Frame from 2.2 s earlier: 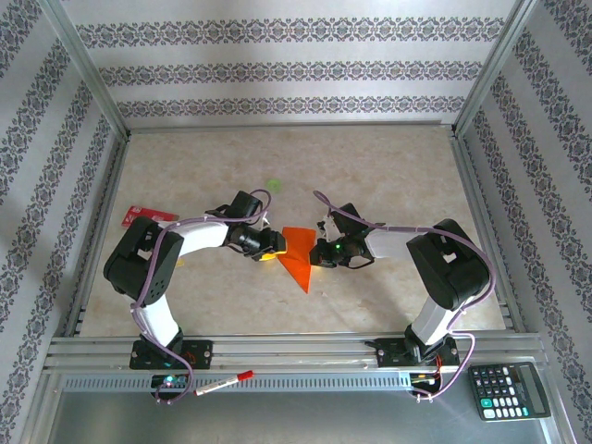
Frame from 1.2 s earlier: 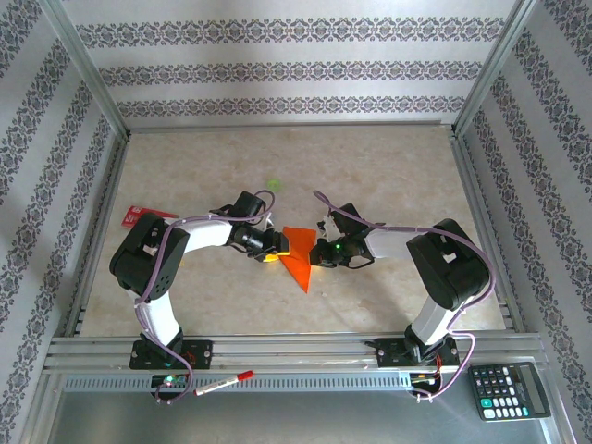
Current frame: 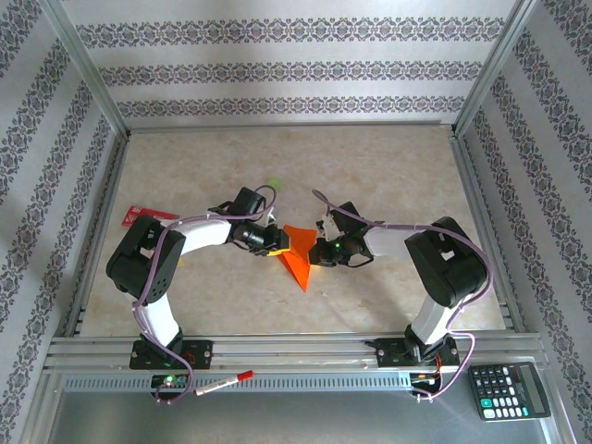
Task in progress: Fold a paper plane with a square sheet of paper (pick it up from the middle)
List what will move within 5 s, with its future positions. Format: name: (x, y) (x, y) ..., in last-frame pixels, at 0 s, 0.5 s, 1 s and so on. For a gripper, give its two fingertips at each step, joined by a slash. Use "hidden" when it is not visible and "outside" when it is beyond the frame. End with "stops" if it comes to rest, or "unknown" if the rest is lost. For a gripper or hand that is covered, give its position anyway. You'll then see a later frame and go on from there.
orange folded paper: (299, 253) (298, 254) (289, 255) (287, 253) (286, 253) (286, 253) (286, 253) (285, 253) (287, 255) stops
robot's left gripper: (285, 251)/(290, 249) (285, 252)/(285, 252) (279, 251)/(279, 251) (278, 247)/(278, 247) (278, 247)/(278, 247) (278, 247)/(278, 247) (279, 247)/(279, 247) (279, 248)/(279, 248) (279, 248)/(279, 248) (269, 246)/(276, 241) (267, 246)/(275, 241)
robot's right gripper: (309, 262)/(309, 262) (311, 254)/(315, 255) (293, 267)/(301, 263) (289, 272)/(299, 267) (286, 264)/(296, 259) (289, 265)/(296, 261) (290, 265)/(296, 261) (292, 264)/(296, 262) (294, 263)/(294, 263) (299, 267)/(299, 267) (296, 269)/(296, 269)

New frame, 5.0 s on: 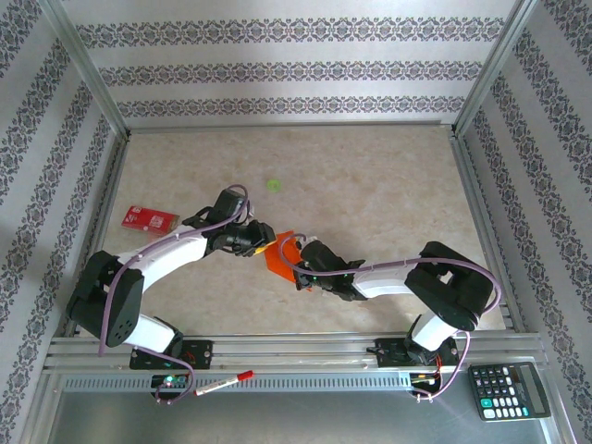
robot's left gripper: (268, 246)/(275, 241) (279, 252)/(283, 249) (293, 251)/(296, 249) (298, 250)/(301, 249) (303, 253)/(306, 251) (299, 255)/(302, 254) (296, 258)/(299, 256) (299, 248)/(303, 246) (294, 248)/(298, 246) (292, 251)/(296, 248) (289, 252)/(294, 249)

